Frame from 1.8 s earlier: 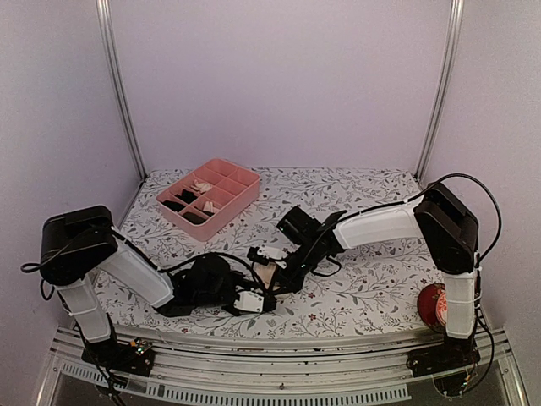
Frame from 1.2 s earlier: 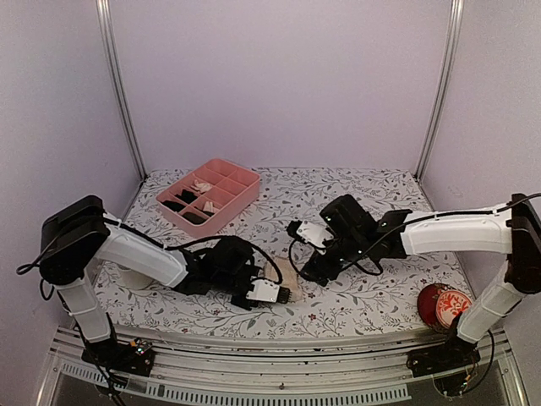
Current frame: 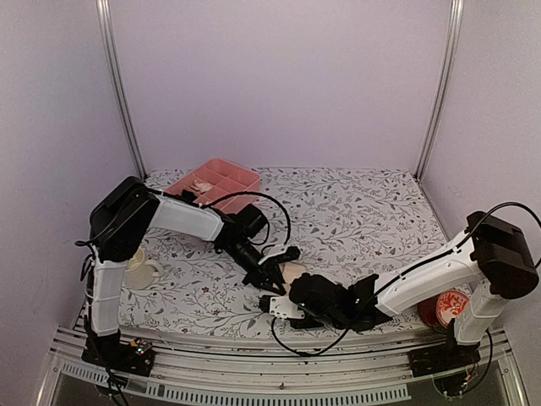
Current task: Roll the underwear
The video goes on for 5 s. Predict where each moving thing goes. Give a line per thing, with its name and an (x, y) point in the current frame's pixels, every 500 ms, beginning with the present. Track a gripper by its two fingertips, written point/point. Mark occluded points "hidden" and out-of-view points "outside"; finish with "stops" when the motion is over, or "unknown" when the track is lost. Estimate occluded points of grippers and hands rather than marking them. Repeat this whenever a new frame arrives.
beige underwear: (292, 278) (292, 277) (289, 277) (285, 277) (279, 278) (273, 278) (273, 278) (284, 277) (291, 281) (294, 281) (296, 280)
robot's left gripper: (284, 292)/(283, 294) (283, 292)/(282, 294) (281, 290)/(278, 298) (264, 278)/(258, 304) (259, 282)/(254, 309) (266, 283)/(263, 308) (269, 281)/(268, 296) (277, 286)/(276, 292) (279, 284)/(278, 290) (283, 283)/(282, 288) (284, 287)/(283, 291)
robot's right gripper: (290, 310)/(292, 285) (291, 300)/(292, 286) (292, 294)/(292, 290) (292, 294)/(292, 290) (286, 295)/(287, 290) (277, 293)/(278, 289) (276, 294)/(277, 290) (286, 295)/(291, 281) (308, 259)/(325, 232) (293, 283)/(303, 252) (292, 304)/(293, 287)

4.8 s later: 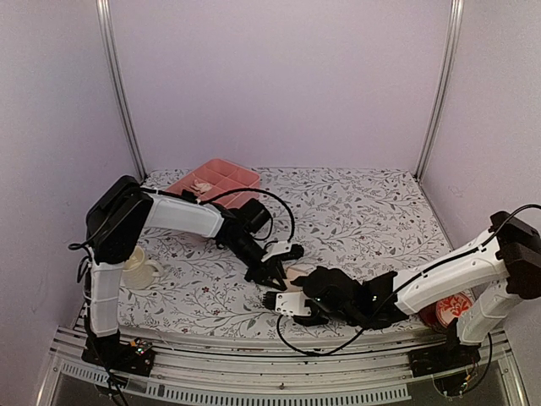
beige underwear: (296, 280) (295, 280) (295, 280) (290, 278) (284, 277) (284, 277) (284, 277) (284, 277) (284, 277) (284, 277) hidden
robot's left gripper: (284, 286)/(283, 291) (284, 287)/(283, 291) (284, 287)/(283, 291) (284, 287)/(283, 291) (276, 276)/(272, 295) (276, 265)/(275, 288) (276, 275)/(275, 294) (275, 268)/(277, 291) (276, 266)/(279, 290) (279, 267)/(280, 291) (282, 276)/(283, 289)
robot's right gripper: (289, 305)/(292, 283) (293, 302)/(294, 285) (292, 298)/(294, 279) (293, 290)/(293, 282) stops

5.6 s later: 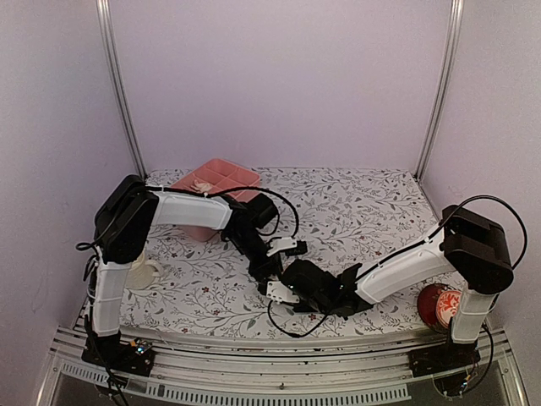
beige underwear: hidden hidden (268, 220) (235, 208) (231, 216) (195, 212) (160, 189) (165, 163) (175, 174) (180, 176) (197, 181)
pink divided organizer box: (209, 198) (209, 198) (209, 198) (209, 198) (208, 195) (195, 187) (175, 180) (174, 181) (174, 181) (175, 181) (191, 186)
robot's left gripper: (283, 279)/(283, 288) (279, 277)/(279, 281) (251, 209)/(253, 214) (223, 214)/(226, 217) (227, 230)/(230, 233) (178, 215)/(182, 217) (152, 192)/(156, 193) (160, 173)/(164, 173) (167, 185)/(171, 185) (169, 187)/(174, 187) (190, 190)/(195, 191)
robot's right gripper: (293, 286)/(294, 282) (297, 288)/(307, 252) (313, 246)/(340, 214) (321, 242)/(348, 216) (320, 248)/(346, 221) stops

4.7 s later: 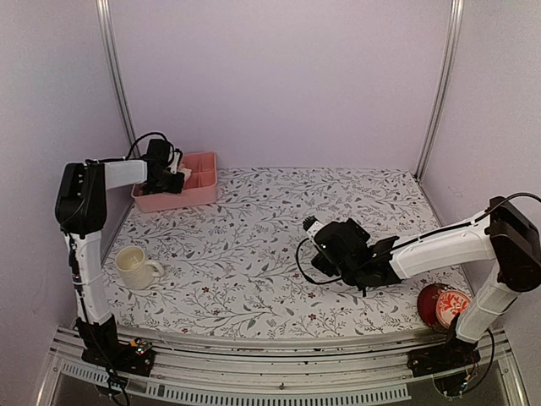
beige underwear: (183, 176) (213, 188) (217, 196) (215, 200) (216, 202) (213, 204) (206, 208) hidden hidden (194, 220) (196, 219)
pink divided organizer box: (176, 181) (209, 192) (220, 200) (222, 204) (220, 204) (216, 206) (211, 209) (210, 211) (210, 211) stops
robot's left gripper: (177, 187)/(181, 187) (206, 197)/(210, 199) (205, 207)/(209, 209) (203, 210)/(206, 213) (204, 211)/(209, 214) (199, 214)/(203, 217) (190, 216)/(194, 219) (192, 218)/(196, 221) (193, 219)/(197, 223) (190, 215)/(200, 227) (193, 211)/(205, 224)

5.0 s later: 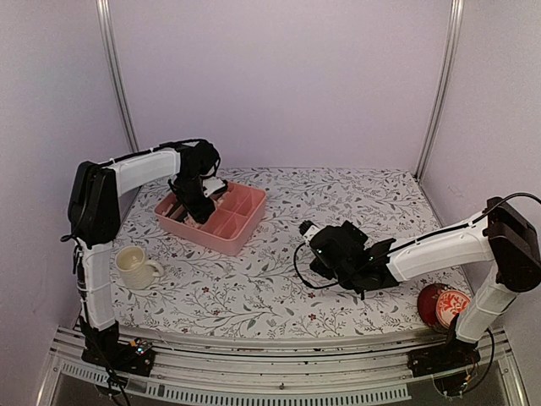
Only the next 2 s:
robot's left gripper: (193, 211)/(205, 224) (199, 210)/(204, 216) (192, 229)/(195, 233) (192, 177)/(212, 195) (165, 174)/(193, 192)
robot's right gripper: (321, 255)/(344, 227) (321, 254)/(345, 227) (322, 254)/(345, 227) (321, 254)/(344, 227) (348, 198)/(379, 188)

